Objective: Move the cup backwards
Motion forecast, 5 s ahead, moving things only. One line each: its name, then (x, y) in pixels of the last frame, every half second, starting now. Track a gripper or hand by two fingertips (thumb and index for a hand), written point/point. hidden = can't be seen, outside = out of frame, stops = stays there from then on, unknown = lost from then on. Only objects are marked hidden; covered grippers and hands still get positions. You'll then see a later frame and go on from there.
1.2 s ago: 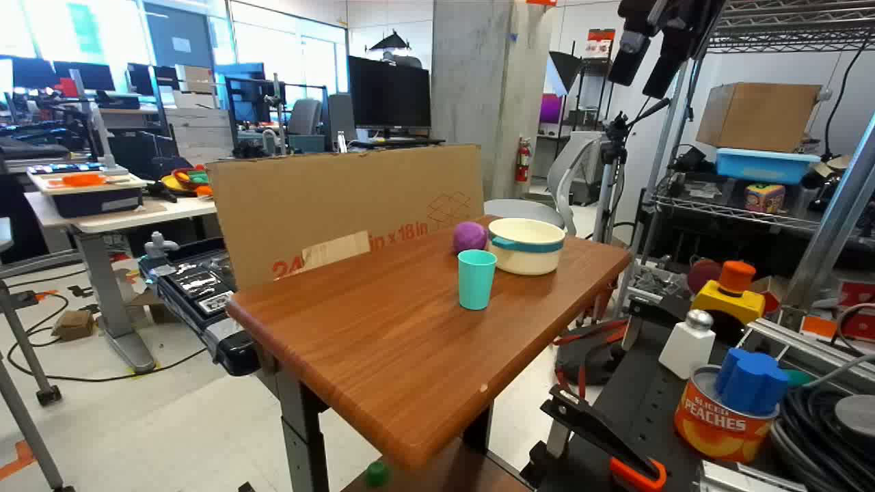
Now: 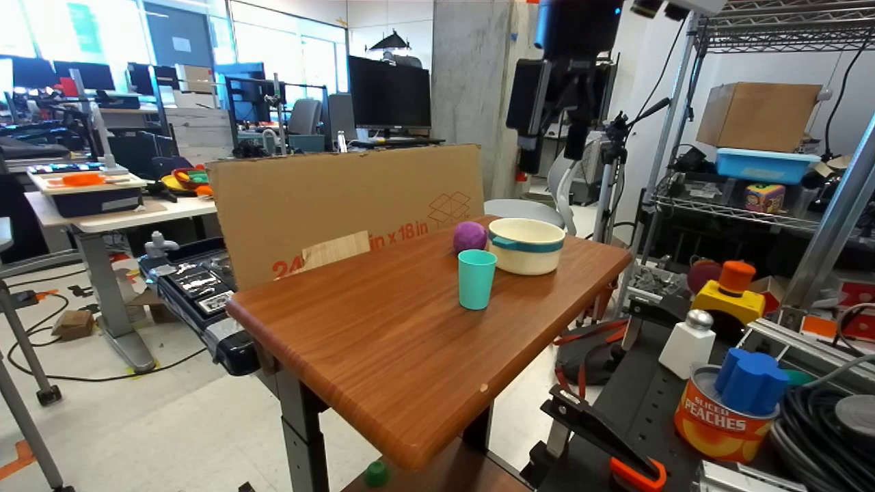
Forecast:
teal plastic cup: (476, 279) (476, 279) (476, 279) (476, 279) (469, 271) (423, 217) (389, 183) (386, 188) (379, 211) (372, 234) (366, 251)
human hand: outside outside outside outside outside (829, 209)/(807, 232) (827, 237)/(808, 258) (825, 289)/(809, 307) outside outside outside
gripper: (569, 159)/(529, 172) (525, 202)/(483, 222) (504, 239)/(465, 268) (495, 253)/(459, 284) (482, 267)/(463, 285) (435, 211)/(413, 223) (391, 154)/(365, 162) (398, 178)/(376, 187) (394, 226)/(373, 236) (385, 245)/(361, 253) (384, 228)/(333, 245)

